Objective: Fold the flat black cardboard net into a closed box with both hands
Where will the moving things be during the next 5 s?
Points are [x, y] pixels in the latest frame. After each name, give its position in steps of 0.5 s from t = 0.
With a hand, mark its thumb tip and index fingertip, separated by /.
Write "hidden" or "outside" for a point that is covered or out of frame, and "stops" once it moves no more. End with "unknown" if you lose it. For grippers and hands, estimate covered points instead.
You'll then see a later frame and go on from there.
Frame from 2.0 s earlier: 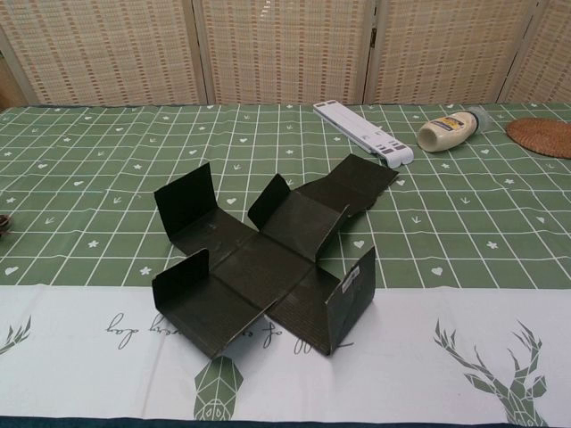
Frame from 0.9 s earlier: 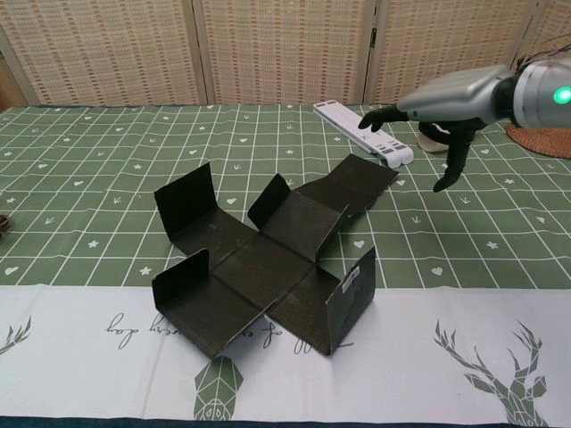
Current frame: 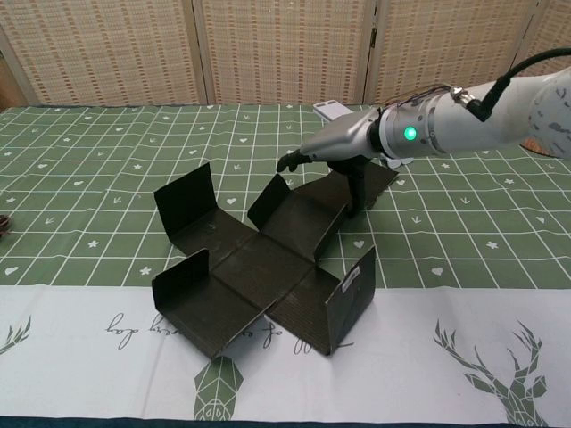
black cardboard box: [269, 253] [249, 269] [254, 280] [254, 280] [255, 279] [264, 264] [285, 232] [285, 224] [284, 218] [285, 215] [289, 218]
left robot hand: outside outside outside outside outside outside [20, 154]/[57, 127] [92, 236]/[137, 145] [127, 249]/[170, 161] [167, 252]/[203, 158] [193, 248]/[231, 146]
right robot hand: [351, 215]/[277, 170] [339, 240]/[271, 193] [381, 247]/[299, 200] [389, 254]/[313, 200] [375, 261]/[305, 207] [377, 248]/[320, 200] [387, 226]/[339, 173] [384, 219]/[337, 161] [380, 214]/[333, 153] [374, 211]/[328, 149] [369, 213]/[320, 154]

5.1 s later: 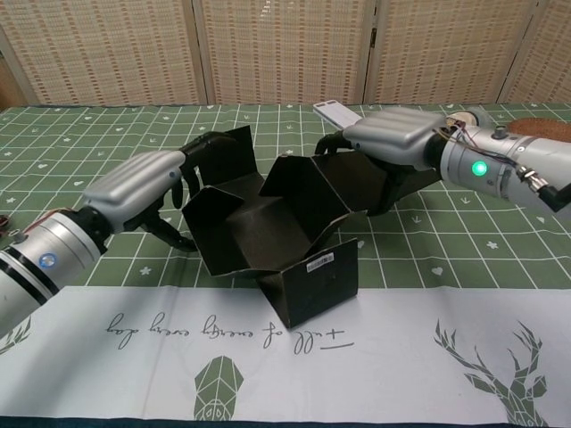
black cardboard box: [290, 219] [290, 231] [293, 245] [293, 255] [290, 256] [287, 257] [282, 256] [281, 255] [284, 254] [279, 243] [271, 227]
left robot hand: [198, 247]/[236, 143] [227, 250]/[256, 142] [234, 259]/[259, 158] [235, 267]/[261, 169] [239, 276]/[267, 184] [241, 285]/[264, 199] [241, 293]/[258, 208] [243, 288]/[255, 212] [247, 289]/[252, 219] [244, 281]/[246, 213] [236, 269]/[238, 202]
right robot hand: [368, 214]/[319, 155] [362, 212]/[298, 165] [365, 222]/[291, 181] [366, 218]/[286, 185] [359, 215]/[276, 189] [354, 213]/[269, 188] [346, 210]/[261, 185] [339, 205]/[252, 176] [329, 199]/[237, 162] [324, 194]/[234, 154] [322, 189]/[234, 139]

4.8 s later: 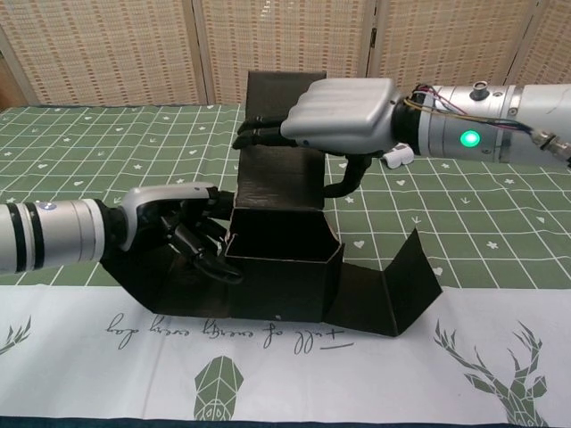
black cardboard box: [277, 234] [262, 218] [241, 178] [227, 125] [225, 114] [220, 133] [229, 176] [239, 208] [247, 218] [251, 222] [253, 230]
left robot hand: [242, 278]/[243, 209] [227, 254]/[230, 192] [200, 207]/[205, 157] [178, 132]/[187, 102] [177, 120]/[190, 91] [181, 147]/[198, 106] [196, 200]/[215, 143] [209, 247]/[227, 177] [215, 269]/[233, 195] [217, 268]/[238, 197] [219, 272]/[240, 198]
right robot hand: [323, 192]/[234, 147] [321, 185]/[236, 128] [392, 131]/[327, 43] [445, 138]/[399, 13] [381, 127]/[363, 5] [319, 127]/[297, 13] [306, 181]/[245, 76] [300, 228]/[218, 144] [301, 252]/[231, 198] [302, 257]/[243, 219] [308, 262]/[249, 228]

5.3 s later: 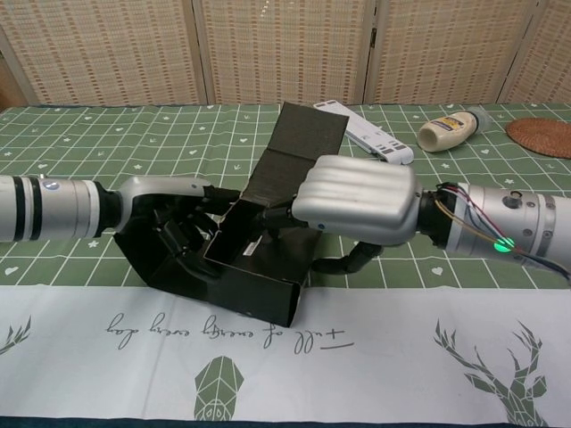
black cardboard box: [253, 235] [258, 237] [262, 239] [267, 241] [271, 244] [271, 240] [269, 230] [269, 230] [263, 229] [252, 226] [252, 226]
left robot hand: [219, 276]/[241, 198] [224, 274]/[245, 201] [229, 272]/[249, 204] [232, 272]/[254, 206] [232, 272]/[258, 208] [231, 267]/[257, 206] [229, 258]/[253, 200] [207, 239]/[239, 159] [173, 210]/[209, 123] [156, 213]/[194, 124] [154, 214]/[194, 124]
right robot hand: [312, 265]/[254, 232] [315, 268]/[255, 234] [323, 276]/[267, 246] [325, 282]/[287, 261] [326, 284]/[297, 268] [335, 265]/[288, 242] [348, 231]/[270, 196] [391, 237]/[324, 191] [379, 230]/[322, 191] [346, 222]/[296, 166] [354, 264]/[317, 176]

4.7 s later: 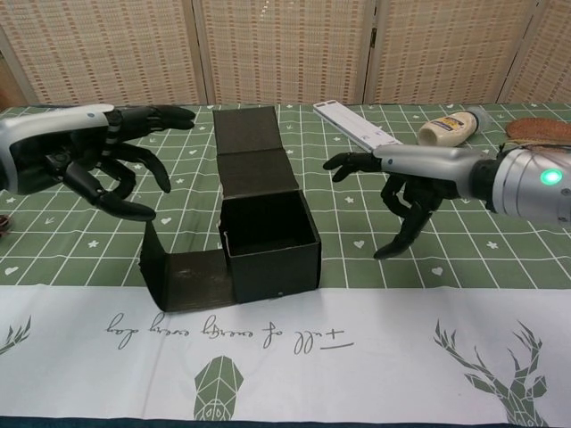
black cardboard box: [252, 226] [252, 226] [248, 228] [239, 207] [268, 138] [305, 93] [292, 116] [272, 143] [255, 170] [255, 193] [256, 208]
left robot hand: [154, 215]/[194, 125] [154, 213]/[195, 122] [143, 209]/[182, 119] [125, 185]/[152, 93] [110, 156]/[115, 42] [121, 145]/[121, 17] [158, 136]/[157, 6] [183, 141]/[191, 5] [198, 168]/[217, 71] [208, 206]/[232, 163] [209, 243]/[238, 200]
right robot hand: [375, 257]/[324, 167] [336, 269]/[310, 184] [302, 281]/[293, 193] [284, 253]/[289, 178] [310, 184]/[330, 130] [338, 140]/[370, 106] [322, 166]/[352, 125] [297, 193]/[324, 143] [276, 219]/[298, 161] [274, 240]/[292, 180] [278, 258]/[291, 193]

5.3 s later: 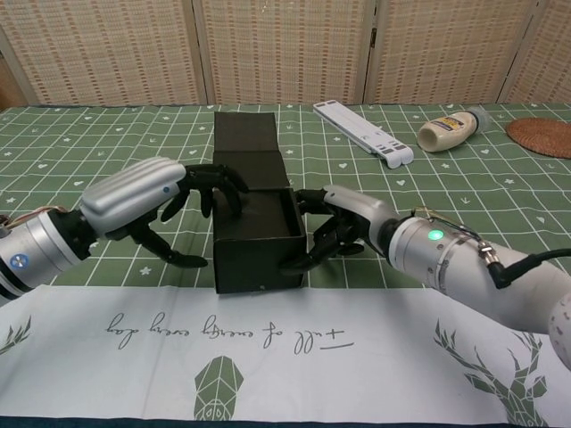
black cardboard box: [256, 215] [256, 218] [254, 223] [252, 227] [252, 228] [251, 228] [250, 228] [251, 228] [256, 225] [265, 210] [265, 198]
left robot hand: [207, 263]/[238, 213] [209, 274]/[238, 229] [211, 281]/[239, 243] [214, 286]/[238, 253] [217, 290]/[238, 259] [219, 293]/[237, 262] [218, 295]/[236, 264] [217, 293]/[237, 261] [213, 274]/[244, 239] [211, 254]/[257, 198] [200, 235]/[249, 150]
right robot hand: [279, 267]/[289, 198] [282, 273]/[289, 200] [282, 281]/[287, 204] [281, 286]/[285, 207] [283, 288]/[285, 208] [283, 289]/[285, 209] [283, 290]/[285, 209] [283, 288]/[285, 209] [283, 279]/[290, 205] [289, 267]/[300, 195] [287, 250]/[300, 185]

